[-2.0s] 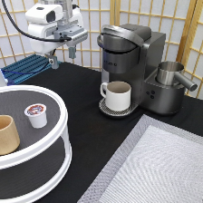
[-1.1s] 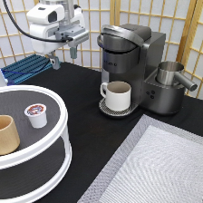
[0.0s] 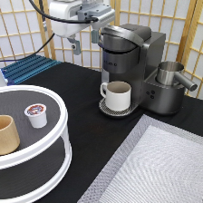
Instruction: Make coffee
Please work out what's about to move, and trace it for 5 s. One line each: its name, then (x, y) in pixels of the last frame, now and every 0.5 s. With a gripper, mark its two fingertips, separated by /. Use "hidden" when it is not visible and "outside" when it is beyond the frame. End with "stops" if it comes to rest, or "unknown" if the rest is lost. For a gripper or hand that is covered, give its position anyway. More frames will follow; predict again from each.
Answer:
coffee maker lid with silver handle: (125, 38) (125, 38) (125, 35) (126, 31) (126, 25) (127, 23) stops
white robot gripper: (78, 54)/(95, 43) (85, 59)/(102, 47) (89, 46)/(105, 32) (93, 33)/(110, 17) (102, 17)/(119, 5) (107, 7)/(124, 0) (101, 5)/(121, 0) (90, 7)/(113, 0) (70, 26)/(96, 16) (44, 46)/(75, 36) (22, 63)/(57, 55)

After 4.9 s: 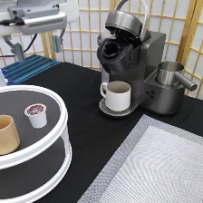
white coffee pod: (36, 115) (36, 115) (36, 115) (36, 115) (36, 115) (36, 115) (39, 116) (40, 117) stops
white robot gripper: (22, 62)/(57, 52) (24, 67)/(57, 67) (26, 73)/(56, 82) (23, 84)/(51, 95) (20, 99)/(47, 112) (20, 107)/(45, 120) (25, 111)/(43, 121) (27, 112)/(43, 121) (24, 105)/(40, 115) (21, 99)/(41, 111) (20, 94)/(47, 107)

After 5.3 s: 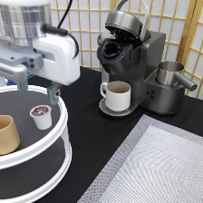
white coffee pod: (42, 117) (41, 116) (39, 116) (37, 114) (41, 103) (48, 79) (65, 63) (77, 45) (88, 33) (100, 33) (106, 36)
white robot gripper: (22, 91)/(52, 104) (28, 105)/(52, 118) (30, 113)/(49, 124) (28, 112)/(46, 121) (31, 100)/(48, 108) (37, 76)/(56, 83) (54, 61)/(71, 66) (67, 45)/(83, 48) (79, 33)/(94, 35) (91, 33)/(105, 35) (97, 35)/(111, 38)

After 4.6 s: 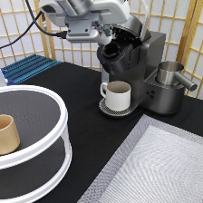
white coffee pod: (102, 34) (107, 37) (108, 43) (109, 47) (110, 48) (112, 49) (113, 47) stops
white robot gripper: (93, 34)/(108, 36) (98, 36)/(112, 39) (99, 41)/(113, 45) (100, 45)/(113, 50) (101, 47)/(115, 52) (103, 47)/(117, 52) (104, 46)/(121, 51) (103, 44)/(125, 50) (103, 44)/(127, 50) (101, 39)/(126, 44) (104, 25)/(130, 27)

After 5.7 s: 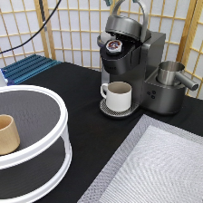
coffee maker lid with silver handle: (127, 25) (127, 26) (126, 31) (126, 34) (126, 34) (126, 34) (126, 34) (126, 34) (126, 35) (125, 38) (125, 40)
white robot gripper: (109, 6)/(134, 3) (107, 18)/(132, 18) (105, 25)/(129, 27) (98, 34)/(122, 40) (98, 10)/(123, 14) (100, 4)/(125, 6) (102, 3)/(126, 4) (105, 6)/(128, 6) (107, 19)/(130, 23) (104, 25)/(126, 29) (102, 43)/(123, 49)

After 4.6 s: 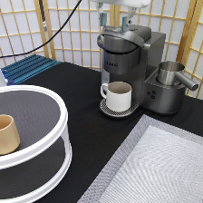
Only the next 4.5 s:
white robot gripper: (103, 26)/(125, 31) (101, 47)/(122, 54) (98, 35)/(123, 39) (94, 22)/(124, 24) (94, 25)/(124, 24) (99, 29)/(122, 23) (107, 34)/(119, 18) (95, 18)/(111, 3) (75, 31)/(95, 16) (54, 49)/(78, 34)

